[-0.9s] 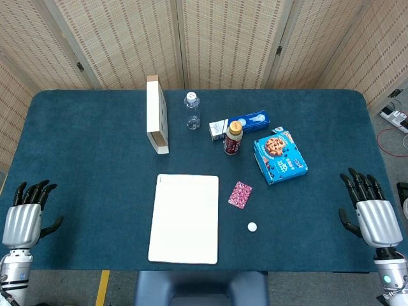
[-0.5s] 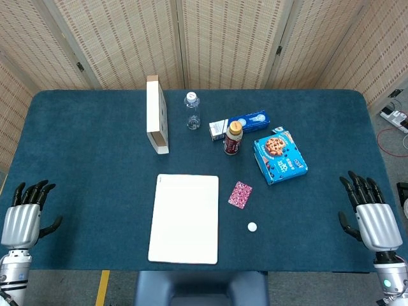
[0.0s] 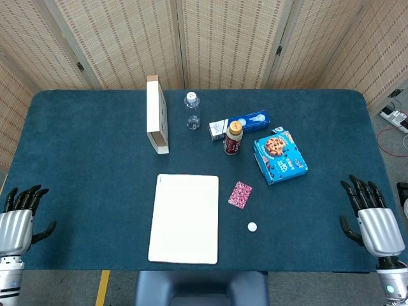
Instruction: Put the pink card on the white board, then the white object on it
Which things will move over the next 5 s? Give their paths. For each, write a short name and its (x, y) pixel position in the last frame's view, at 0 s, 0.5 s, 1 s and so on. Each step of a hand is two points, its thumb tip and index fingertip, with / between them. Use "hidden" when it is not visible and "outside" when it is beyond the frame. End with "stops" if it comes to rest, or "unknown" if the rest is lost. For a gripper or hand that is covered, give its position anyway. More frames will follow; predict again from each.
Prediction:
pink patterned card: (240, 194) (240, 194) (240, 194) (240, 194) (240, 194) (240, 194) (240, 194) (240, 194) (240, 194) (220, 199) (195, 204)
left robot hand: (55, 222)/(48, 190) (50, 226)/(43, 193) (45, 229)/(36, 197) (45, 230)/(37, 199) (44, 231)/(36, 200) (45, 231)/(37, 200) (46, 231)/(38, 200) (47, 231)/(39, 200) (47, 232)/(40, 201) (46, 232)/(38, 200) (43, 233)/(35, 201)
right robot hand: (342, 217)/(342, 182) (294, 208)/(282, 182) (244, 199)/(233, 183) (240, 196)/(230, 184) (238, 194)/(229, 185) (238, 194)/(229, 185) (238, 192)/(231, 186) (237, 192)/(233, 187) (237, 192)/(233, 187) (216, 195)/(210, 187) (193, 201)/(177, 189)

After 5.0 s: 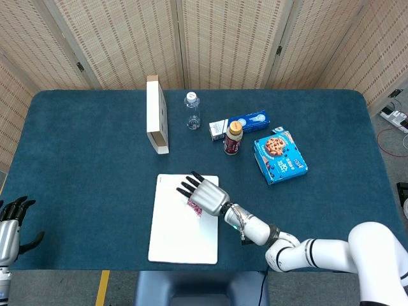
small white disc: hidden (252, 227) (252, 227) (252, 227) (252, 227) (252, 227) (244, 221) hidden (194, 202) stops
left robot hand: (43, 233)/(35, 201) (48, 231)/(41, 200) (53, 230)/(47, 198) (52, 231)/(45, 199) (52, 231)/(45, 200) (51, 232)/(44, 200) (50, 232)/(44, 200) (48, 233)/(41, 201) (46, 234)/(39, 203) (47, 235)/(40, 204) (50, 229)/(43, 198)
right robot hand: (193, 201)/(177, 189) (226, 208)/(214, 196) (254, 226)/(244, 216) (252, 228)/(242, 219) (252, 229)/(241, 219) (252, 228)/(244, 222) (243, 222)/(235, 215) (207, 210)/(199, 203) (193, 203)/(182, 196) (192, 201)/(177, 187) (262, 185)/(244, 160)

